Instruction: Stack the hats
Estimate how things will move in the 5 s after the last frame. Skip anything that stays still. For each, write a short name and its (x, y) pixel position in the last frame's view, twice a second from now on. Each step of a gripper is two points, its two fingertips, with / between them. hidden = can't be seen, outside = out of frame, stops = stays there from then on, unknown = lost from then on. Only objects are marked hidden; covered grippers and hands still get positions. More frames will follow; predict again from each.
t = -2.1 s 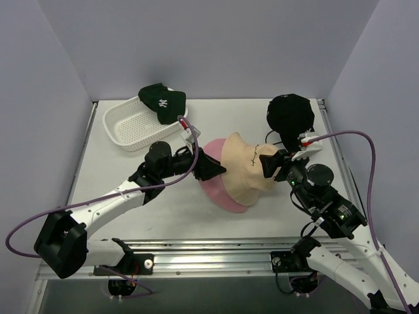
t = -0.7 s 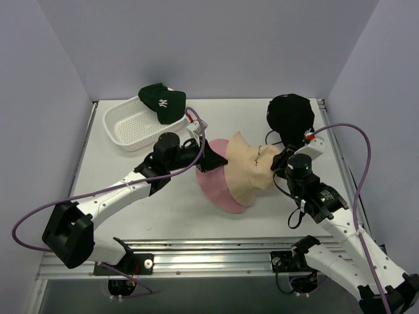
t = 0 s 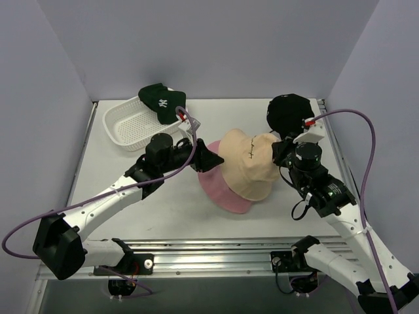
beige bucket hat: (249, 164) (246, 167) (240, 165) (236, 166) (234, 171) stops
robot's left gripper: (218, 155)/(224, 159) (218, 156)/(219, 157) (212, 159)/(212, 159) (205, 158)/(205, 158) (201, 168)/(201, 168) stops
robot's right gripper: (273, 143)/(273, 143) (262, 145)/(262, 145) (256, 145)/(256, 145) (251, 145)/(251, 145) (247, 144)/(258, 144) (278, 130)/(291, 135) (276, 164)/(283, 170) (273, 172)/(278, 178) (270, 173)/(273, 179) stops

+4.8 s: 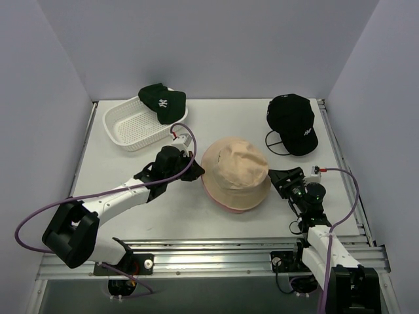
robot's left gripper: (203, 169)/(203, 169) (204, 170)/(204, 170) (203, 170)/(203, 170) (203, 171)/(203, 171) (201, 172)/(201, 172) (201, 172)/(201, 172) (201, 172)/(201, 172) (203, 171)/(203, 171) (204, 171)/(204, 171) (190, 170)/(193, 170) (174, 149)/(190, 148)
robot's right gripper: (268, 172)/(271, 178) (268, 171)/(271, 176) (269, 168)/(271, 175) (268, 171)/(271, 178) (270, 171)/(271, 173) (267, 171)/(268, 173) (270, 173)/(270, 173) (263, 178)/(263, 178) (263, 176)/(263, 176) (267, 176)/(270, 179) (279, 163)/(284, 166)

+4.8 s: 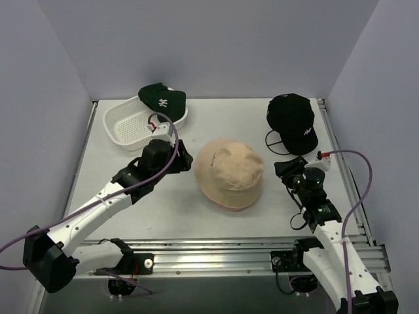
dark green baseball cap: (164, 102) (164, 102) (164, 102) (164, 102) (164, 102) (158, 92) (152, 81) (178, 91) (190, 107) (193, 113) (198, 115)
robot's left gripper: (178, 159)/(192, 157) (153, 120)/(169, 116) (150, 104)/(166, 101) (144, 112)/(159, 108) (150, 109)/(161, 106) (157, 105)/(157, 105) (149, 85)/(149, 85) (174, 88)/(174, 88) (187, 105)/(187, 105) (187, 117)/(187, 117) (189, 118)/(189, 118)
robot's right gripper: (277, 164)/(281, 168) (283, 154)/(290, 157) (282, 158)/(289, 159) (282, 158)/(289, 159) (281, 161)/(289, 161) (281, 161)/(289, 161) (280, 147)/(290, 148) (256, 109)/(269, 112) (220, 118)/(233, 118) (219, 116)/(224, 116) (218, 119)/(222, 119)

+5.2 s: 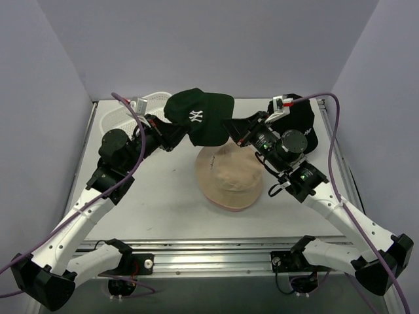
dark green baseball cap: (201, 116) (221, 101) (241, 87) (269, 76) (280, 79) (290, 81) (292, 89) (294, 98) (296, 107) (297, 109) (299, 112)
robot's left gripper: (187, 124)/(190, 125) (166, 136)/(177, 140) (169, 143)/(183, 146) (175, 157)/(195, 160) (178, 164)/(197, 168) (174, 162)/(195, 166) stops
robot's right gripper: (223, 119)/(223, 119) (229, 125)/(229, 125) (235, 107)/(235, 107) (294, 73)/(294, 73) (315, 68)/(315, 68) (307, 82)/(307, 82) (314, 94)/(314, 94) (314, 113)/(316, 114) (315, 126)/(316, 128) (317, 131)/(317, 131) (319, 133)/(320, 136)

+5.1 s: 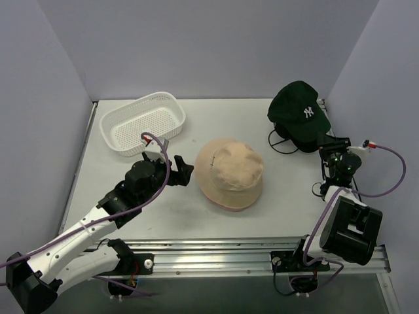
dark green baseball cap: (299, 112) (300, 111) (300, 110) (300, 112) (299, 115) (299, 115) (298, 114) (297, 114) (294, 114) (290, 112) (272, 111)
black baseball cap: (299, 122) (299, 121) (299, 118) (299, 117) (298, 116) (298, 116) (298, 116) (297, 116) (295, 115) (291, 113) (274, 113)
black wire hat stand: (288, 129) (288, 129) (289, 127) (288, 125) (287, 123) (287, 123) (287, 123) (287, 123) (285, 123) (280, 122) (264, 123)
robot's left gripper: (172, 161)/(193, 165) (172, 161)/(193, 165) (172, 162)/(193, 166) (172, 161)/(193, 166) (173, 162)/(194, 166) (172, 162)/(193, 166) (173, 162)/(194, 166) (176, 155)/(198, 159) (180, 121)/(202, 123) (182, 113)/(204, 115) (205, 94)/(226, 99)
robot's right gripper: (319, 134)/(320, 136) (323, 126)/(324, 129) (324, 126)/(324, 128) (319, 128)/(320, 130) (318, 136)/(318, 137) (321, 135)/(321, 136) (325, 136)/(326, 141) (320, 114)/(327, 124) (307, 89)/(323, 102) (287, 90)/(303, 95) (266, 91)/(281, 94)

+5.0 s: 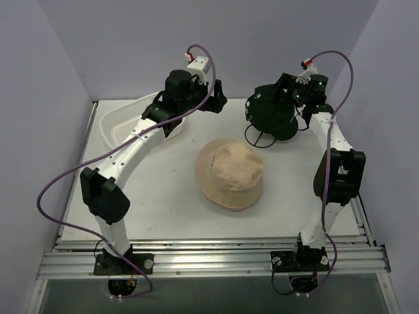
robot's left gripper: (205, 94)/(226, 99) (223, 89)/(240, 95) (236, 95)/(245, 98) (241, 100)/(249, 102) (243, 95)/(248, 97) (245, 95)/(245, 95) (240, 97)/(247, 99) (239, 95)/(248, 97) (240, 88)/(250, 92) (241, 93)/(251, 97) (246, 97)/(248, 97)
robot's right gripper: (266, 91)/(281, 94) (266, 89)/(280, 94) (282, 91)/(296, 98) (292, 110)/(303, 120) (295, 118)/(302, 128) (294, 121)/(299, 130) (293, 121)/(297, 131) (288, 124)/(293, 133) stops

